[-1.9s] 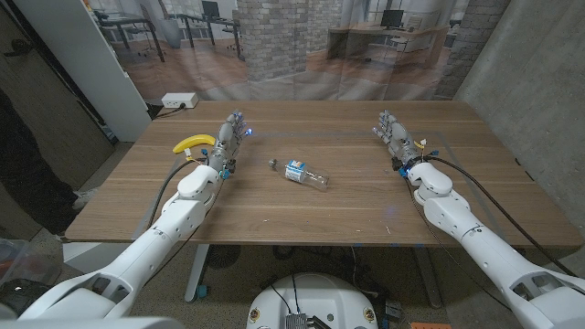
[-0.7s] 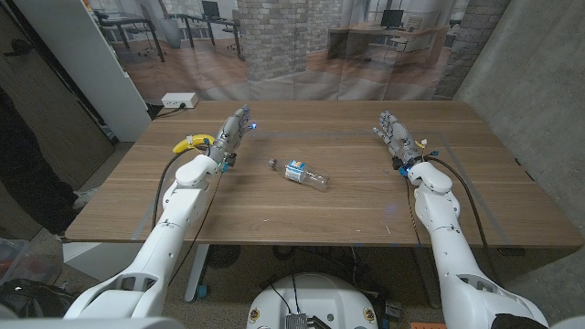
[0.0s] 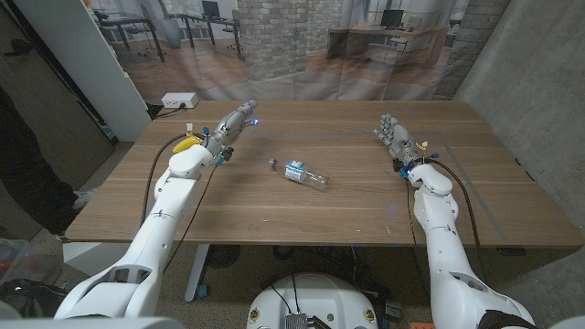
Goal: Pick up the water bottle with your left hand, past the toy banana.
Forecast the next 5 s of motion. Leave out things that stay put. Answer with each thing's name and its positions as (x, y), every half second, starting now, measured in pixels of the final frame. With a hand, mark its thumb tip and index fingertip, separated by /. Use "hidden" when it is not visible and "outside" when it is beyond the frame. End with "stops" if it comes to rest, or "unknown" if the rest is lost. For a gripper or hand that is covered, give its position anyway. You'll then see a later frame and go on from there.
left robot hand: (256, 120)/(255, 101) (261, 112)/(259, 97) (266, 105)/(263, 93) (270, 99)/(266, 88) (275, 98)/(269, 83) (278, 96)/(274, 78) (281, 97)/(278, 75) (285, 97)/(282, 73) (289, 98)/(287, 71) (292, 101)/(293, 71) (295, 105)/(300, 73)

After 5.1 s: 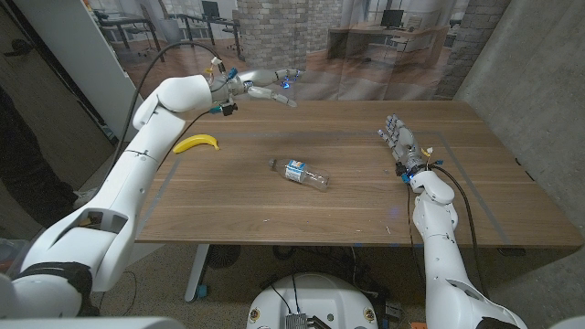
left robot hand: (296, 106)/(302, 73) (299, 111)/(307, 76) (300, 116)/(312, 81) (301, 121)/(314, 86) (300, 124)/(314, 90) (299, 128)/(314, 95) (298, 132)/(315, 100) (297, 135)/(315, 106) (296, 138)/(316, 110) (295, 141)/(316, 114) (294, 144)/(317, 120)

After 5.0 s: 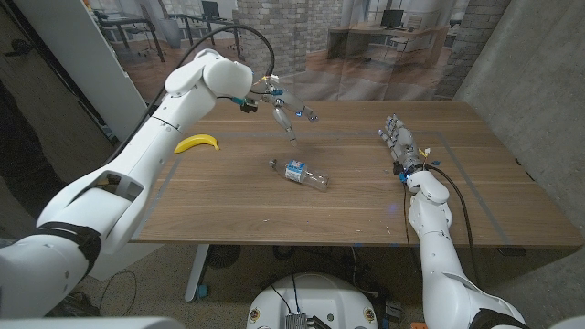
left robot hand: (294, 144)/(317, 120) (294, 148)/(318, 125) (294, 151)/(318, 129) (295, 154)/(318, 132) (295, 157)/(318, 134) (296, 160)/(319, 138) (296, 164)/(319, 142) (296, 168)/(318, 145) (296, 172)/(318, 150) stops

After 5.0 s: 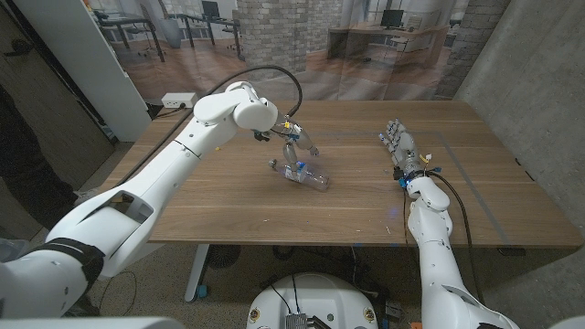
clear plastic water bottle: (301, 175) (301, 175) (301, 175) (301, 175) (301, 175) (301, 175) (301, 175) (299, 175) (298, 171) (299, 166) (300, 159)
left robot hand: (296, 175)/(317, 154) (296, 178)/(317, 157) (297, 180)/(317, 160) (297, 183)/(318, 162) (298, 186)/(318, 165) (299, 186)/(317, 170) (299, 186)/(315, 173) (298, 184)/(314, 173) (298, 180)/(314, 171) (299, 175)/(315, 166) (300, 168)/(316, 159)

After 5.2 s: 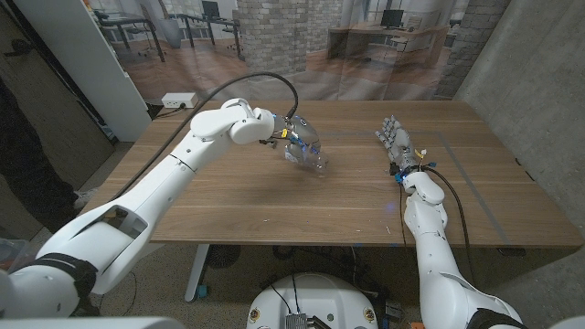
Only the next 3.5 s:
clear plastic water bottle: (301, 156) (303, 148) (305, 141) (307, 134) (308, 127) (307, 120) (305, 112) (304, 108)
left robot hand: (301, 165)/(316, 156) (303, 157)/(319, 148) (305, 150)/(321, 141) (307, 143)/(322, 134) (309, 137)/(323, 127) (309, 130)/(324, 119) (308, 122)/(323, 110) (308, 119)/(323, 106)

